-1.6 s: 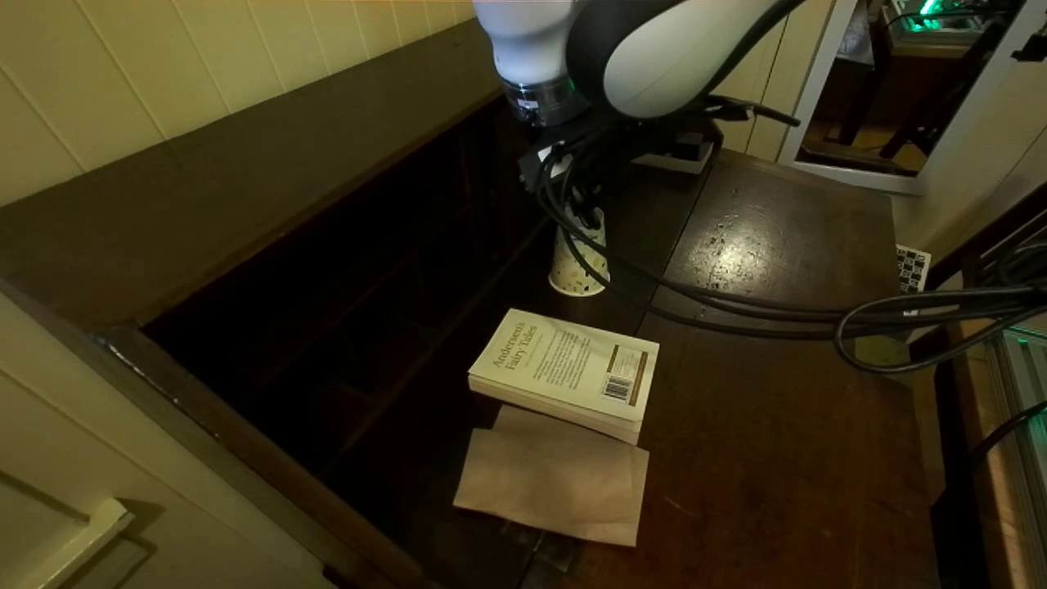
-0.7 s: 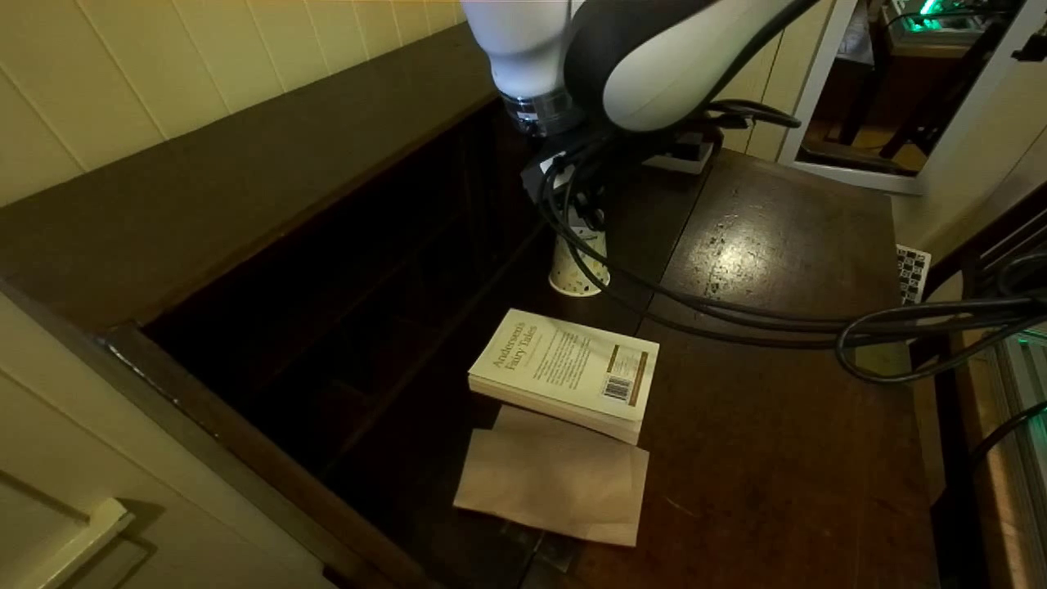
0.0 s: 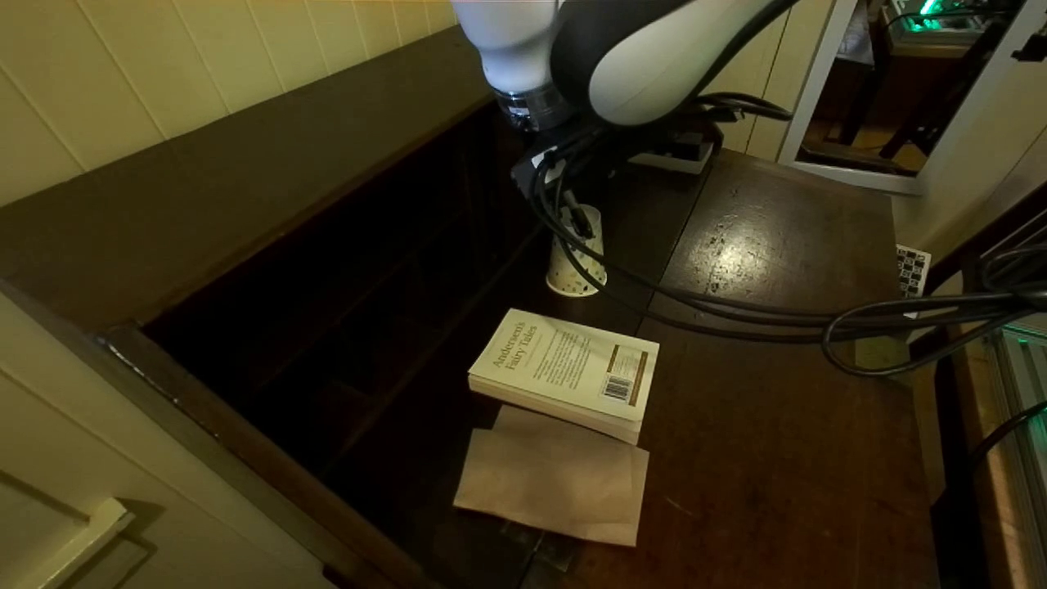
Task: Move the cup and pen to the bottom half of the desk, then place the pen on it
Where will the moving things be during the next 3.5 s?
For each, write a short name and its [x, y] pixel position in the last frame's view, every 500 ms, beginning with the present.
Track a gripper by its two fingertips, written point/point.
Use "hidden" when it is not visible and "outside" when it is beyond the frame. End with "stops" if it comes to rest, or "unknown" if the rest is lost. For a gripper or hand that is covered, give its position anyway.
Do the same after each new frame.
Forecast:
gripper: [602, 188]/[560, 210] [606, 176]/[546, 206] [602, 169]/[541, 198] [595, 145]/[531, 174] [590, 100]/[523, 127] [598, 73]/[532, 102] [606, 67]/[545, 95] [619, 58]/[566, 86]

